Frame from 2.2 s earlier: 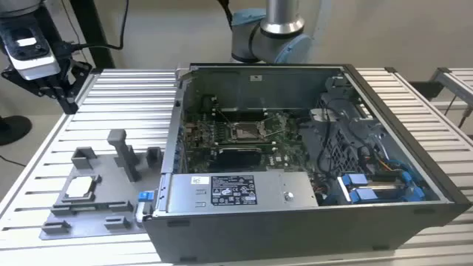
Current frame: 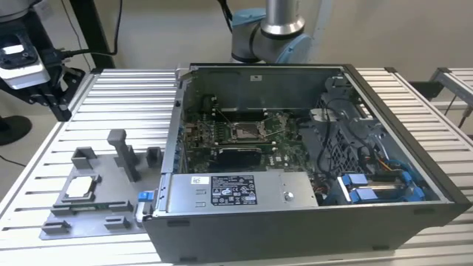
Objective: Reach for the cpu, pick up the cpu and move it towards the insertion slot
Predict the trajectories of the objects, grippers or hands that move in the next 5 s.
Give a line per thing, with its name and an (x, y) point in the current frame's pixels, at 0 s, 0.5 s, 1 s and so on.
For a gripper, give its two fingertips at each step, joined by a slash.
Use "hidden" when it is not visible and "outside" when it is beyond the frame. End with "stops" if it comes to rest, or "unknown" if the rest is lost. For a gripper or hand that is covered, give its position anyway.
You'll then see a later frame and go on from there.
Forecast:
black two-finger gripper: (61, 120)/(67, 119) (58, 122)/(64, 121) (54, 124)/(60, 123) (50, 126)/(56, 124) (48, 127)/(54, 126) (48, 127)/(54, 126) (48, 127)/(54, 126) (44, 127)/(57, 125) (38, 126)/(62, 125) (33, 125)/(66, 125) (32, 127)/(69, 126)

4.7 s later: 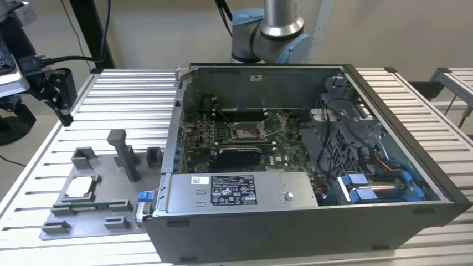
black two-finger gripper: (31, 125)/(68, 125) (33, 128)/(69, 127) (34, 131)/(70, 130) (35, 133)/(72, 132) (37, 135)/(73, 134) (38, 137)/(74, 135) (39, 138)/(75, 137) (40, 140)/(76, 138) (41, 141)/(77, 140) stops

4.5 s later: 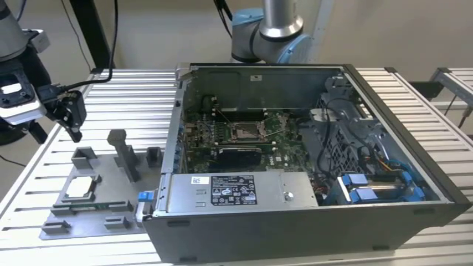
black two-finger gripper: (42, 143)/(78, 141) (43, 143)/(78, 142) (43, 144)/(78, 142) (43, 145)/(78, 143) (44, 146)/(79, 144) (45, 147)/(80, 146) (46, 148)/(81, 147) (47, 150)/(82, 148) (47, 151)/(82, 149) stops

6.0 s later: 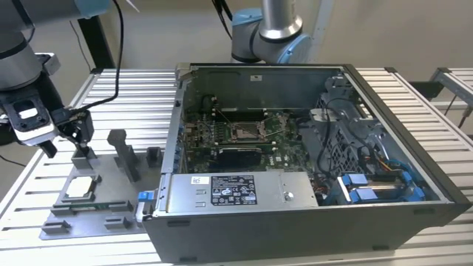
black two-finger gripper: (51, 157)/(85, 154) (52, 159)/(86, 156) (54, 161)/(87, 158) (55, 162)/(88, 160) (55, 163)/(88, 161) (56, 164)/(89, 163) (57, 165)/(89, 163) stops

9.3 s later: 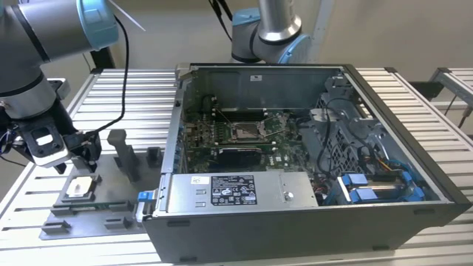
black two-finger gripper: (61, 174)/(93, 171) (61, 174)/(93, 172) (61, 174)/(93, 172) (61, 174)/(93, 173) (61, 175)/(93, 173) (61, 175)/(93, 174) (61, 176)/(93, 174) (61, 178)/(93, 177) (61, 180)/(92, 179) (61, 183)/(92, 181) (61, 185)/(92, 184)

